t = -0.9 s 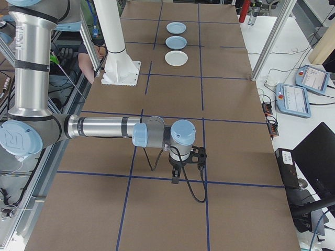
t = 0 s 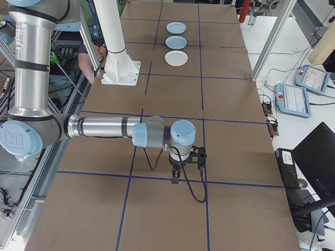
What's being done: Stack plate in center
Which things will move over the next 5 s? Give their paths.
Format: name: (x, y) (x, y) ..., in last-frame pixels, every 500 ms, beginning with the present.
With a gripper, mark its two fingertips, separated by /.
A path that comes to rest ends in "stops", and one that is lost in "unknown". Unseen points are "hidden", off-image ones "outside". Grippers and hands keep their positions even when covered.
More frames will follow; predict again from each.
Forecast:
light blue plate: (176, 28) (176, 28) (176, 28) (176, 28) (176, 28) (176, 27) (180, 24) (183, 25) (181, 33) (179, 38) (177, 41)
right gripper: outside (184, 6)/(184, 5) (181, 15)/(181, 13) (178, 24)/(178, 22) (177, 24)/(177, 23) (178, 23)/(178, 22) (181, 20)/(181, 19) (183, 20)/(183, 19) (181, 27)/(181, 26) (178, 32)/(178, 31) (177, 34)/(177, 32)

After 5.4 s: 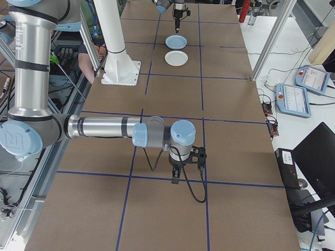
white plate: (176, 58) (176, 58) (176, 58) (176, 58) (175, 58) (175, 54) (176, 47) (177, 40) stops
right gripper: (177, 33)/(177, 31) (175, 41)/(175, 39) (174, 48)/(173, 46) (173, 53)/(172, 51) (172, 52)/(172, 51) (173, 48)/(173, 47) (174, 41)/(174, 40) (176, 34)/(176, 33) (180, 27)/(180, 26) (184, 22)/(184, 20) outside

